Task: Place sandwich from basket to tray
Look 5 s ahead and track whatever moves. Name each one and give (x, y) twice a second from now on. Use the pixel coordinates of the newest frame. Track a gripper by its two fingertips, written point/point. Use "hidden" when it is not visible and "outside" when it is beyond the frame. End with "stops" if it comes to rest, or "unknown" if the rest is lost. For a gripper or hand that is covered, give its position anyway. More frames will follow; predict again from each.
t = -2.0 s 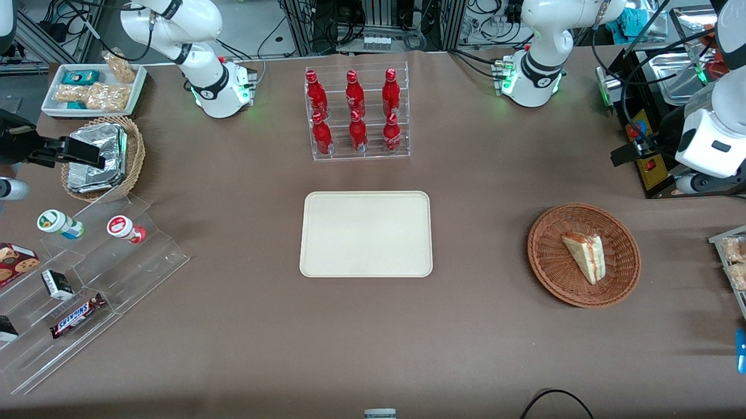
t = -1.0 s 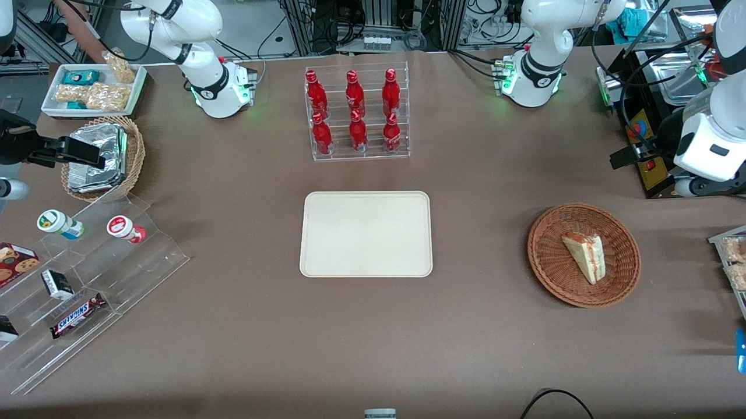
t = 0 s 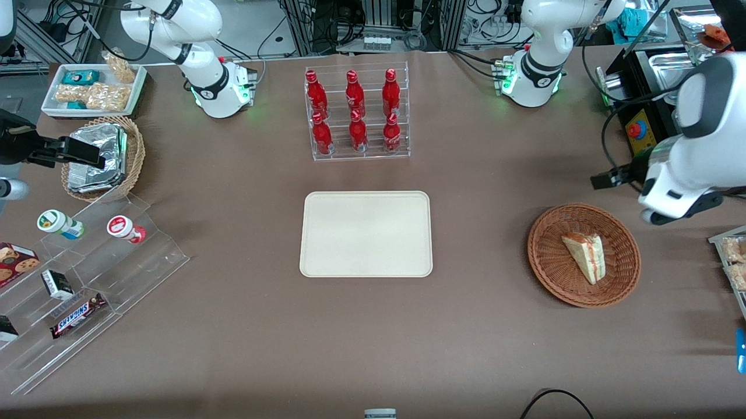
triangular sandwich: (586, 255) (586, 255) (586, 255) (586, 255) (587, 257) (559, 247) (489, 241) (443, 235) (410, 229) (376, 223) (368, 221)
gripper: (595, 180)/(634, 166) (578, 211)/(610, 198) (575, 232)/(604, 220) (572, 246)/(599, 234) (581, 251)/(594, 245) (564, 243)/(570, 241) (484, 226)/(490, 225) (407, 212)/(414, 211) (363, 207)/(371, 207) (358, 210)/(381, 209) (362, 219)/(395, 215)

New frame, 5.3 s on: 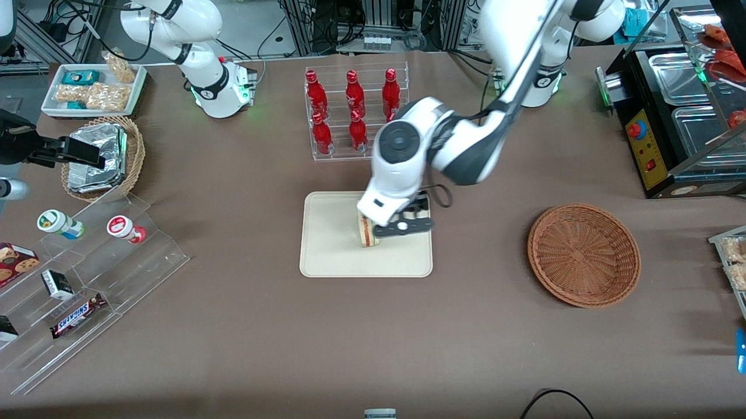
gripper: (379, 219)/(414, 214) (482, 200)/(523, 197) (579, 181)/(622, 178) (622, 151)/(667, 151) (618, 148)/(665, 147) (616, 151)/(663, 146) (625, 151)/(671, 145) (619, 155)/(664, 147) (619, 160)/(663, 149) (620, 169)/(664, 157) (620, 170)/(663, 158)

